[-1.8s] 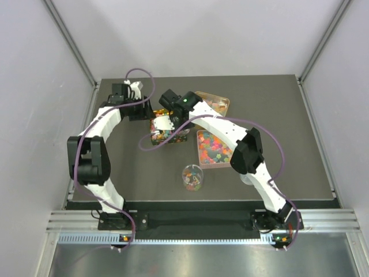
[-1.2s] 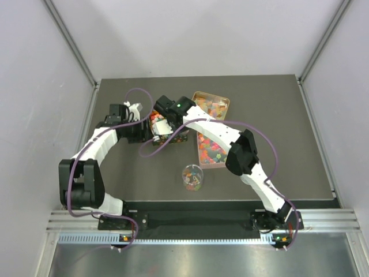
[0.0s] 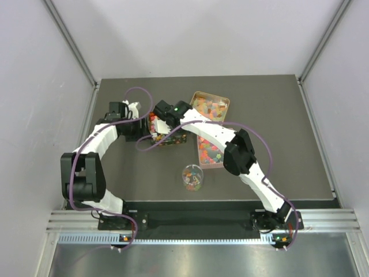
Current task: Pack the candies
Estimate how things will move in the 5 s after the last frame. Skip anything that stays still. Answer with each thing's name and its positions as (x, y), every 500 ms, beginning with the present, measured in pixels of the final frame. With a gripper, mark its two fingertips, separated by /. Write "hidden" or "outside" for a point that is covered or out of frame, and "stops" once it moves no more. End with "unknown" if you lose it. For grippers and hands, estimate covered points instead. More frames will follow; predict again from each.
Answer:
metal scoop: (175, 132) (174, 133) (173, 134) (179, 131) (181, 129) (182, 128) (181, 125) (179, 121) (175, 119) (171, 117) (169, 115)
robot's left gripper: (141, 140)/(152, 138) (143, 147)/(153, 145) (150, 149)/(159, 147) (159, 150)/(168, 149) (141, 114)/(151, 116) (152, 115)/(158, 114) (164, 116)/(169, 115) (165, 119)/(171, 117) (168, 116)/(171, 113) (168, 111)/(168, 111) (167, 110)/(167, 110)
robot's right gripper: (191, 129)/(191, 128) (190, 132)/(190, 130) (195, 133)/(195, 132) (203, 134)/(203, 133) (203, 132)/(203, 131) (202, 131)/(203, 130) (204, 129)/(204, 127) (205, 120)/(205, 119) (203, 113)/(203, 111) (198, 114)/(198, 112) (196, 117)/(198, 106)

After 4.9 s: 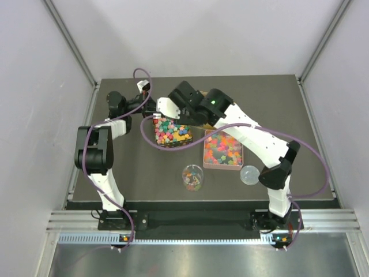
robot's left gripper: (167, 111)/(167, 111) (155, 109)/(155, 109) (156, 111)/(156, 111) (159, 111)/(159, 111) (159, 115)/(159, 115) stops
robot's right gripper: (196, 117)/(197, 108) (222, 107)/(230, 93) (199, 119)/(203, 108) (184, 118)/(186, 108) (183, 120)/(185, 109) (185, 126)/(187, 117) (183, 122)/(186, 114) (180, 116)/(182, 110) (180, 118)/(182, 111) (179, 118)/(181, 114) (180, 116)/(180, 115)

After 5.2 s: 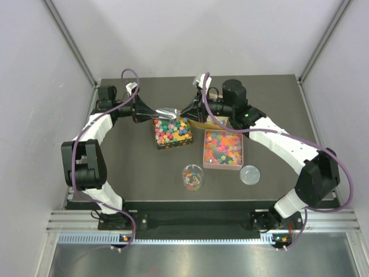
dark patterned tin of star candies: (172, 130) (172, 130) (172, 130) (172, 130) (172, 130) (168, 127) (165, 126) (166, 127) (167, 130) (169, 136) (169, 136)
metal scoop: (172, 114) (186, 122) (191, 130) (187, 128) (182, 130) (177, 129) (175, 130) (175, 133) (176, 132) (176, 128) (178, 126)
robot's left gripper: (159, 114)/(159, 114) (149, 100)/(157, 95) (134, 119)/(152, 120) (129, 116)/(147, 116) (127, 119)/(146, 118) (123, 124)/(141, 121) (130, 128)/(145, 125) (144, 105)/(151, 102) (152, 114)/(159, 111) (150, 120)/(158, 118) (150, 119)/(157, 117)
robot's right gripper: (180, 114)/(181, 113) (193, 121)/(194, 119) (193, 128)/(194, 127) (187, 124)/(188, 124) (183, 132)/(184, 131) (179, 131)/(179, 130) (183, 137)/(184, 136) (187, 139)/(187, 138) (186, 136)/(187, 135) (187, 129)/(187, 127) (197, 122)/(197, 121)

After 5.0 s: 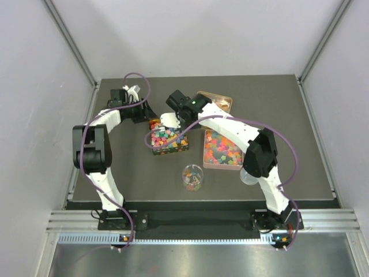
metal scoop: (178, 126) (178, 126) hidden hidden hidden hidden hidden hidden hidden hidden (175, 137)
robot's left gripper: (150, 119)/(157, 117) (150, 120)/(158, 117) (151, 121)/(158, 119) (151, 121)/(158, 118) (151, 122)/(159, 119) (152, 122)/(159, 120) (154, 123)/(161, 121) (155, 122)/(162, 120) (157, 121)/(162, 119) (156, 125)/(161, 124) (154, 128)/(160, 127)
robot's right gripper: (198, 123)/(197, 122) (195, 117)/(195, 116) (192, 111)/(191, 110) (190, 116)/(189, 115) (186, 118)/(185, 117) (192, 117)/(191, 116) (193, 117)/(192, 116) (192, 113)/(191, 113) (185, 118)/(184, 118) (189, 120)/(188, 119) (186, 122)/(185, 121)

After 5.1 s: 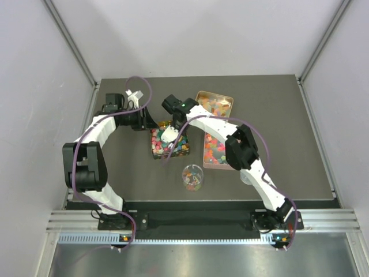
metal scoop: (175, 137) (176, 140) (185, 140) (193, 154) (192, 164) (192, 167) (192, 167) (190, 154) (184, 123) (187, 114) (197, 112)
robot's left gripper: (153, 128)/(159, 127) (149, 127)/(155, 127) (147, 123)/(154, 123) (145, 123)/(152, 123) (144, 123)/(151, 123) (143, 122)/(150, 122) (142, 121)/(150, 121) (150, 114)/(160, 116) (172, 113)/(178, 115) (178, 113)/(183, 114) (184, 113)/(189, 115)
robot's right gripper: (185, 123)/(184, 122) (187, 127)/(186, 126) (207, 125)/(207, 124) (218, 135)/(217, 134) (219, 140)/(218, 139) (221, 140)/(220, 139) (224, 139)/(223, 137) (219, 118)/(219, 117) (212, 118)/(212, 117) (207, 113)/(208, 112) (204, 109)/(205, 108)

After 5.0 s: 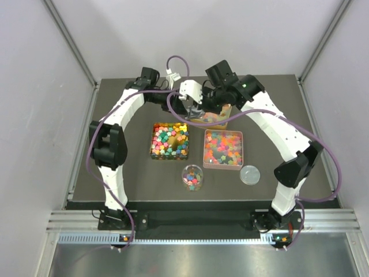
metal scoop: (197, 112) (211, 118) (233, 131) (230, 130) (226, 134) hidden hidden hidden hidden hidden hidden
robot's left gripper: (183, 113)/(189, 115) (178, 107)/(186, 110) (173, 102)/(182, 105) (173, 108)/(182, 110) (164, 107)/(173, 110) (163, 109)/(172, 112) stops
robot's right gripper: (205, 110)/(205, 108) (214, 113)/(214, 111) (241, 127)/(241, 126) (244, 123)/(244, 122) (238, 132)/(238, 131) (239, 130)/(238, 129) (232, 134)/(231, 133) (228, 138)/(228, 138) (234, 134)/(234, 133) (233, 135)/(233, 134) (231, 136)/(231, 135)

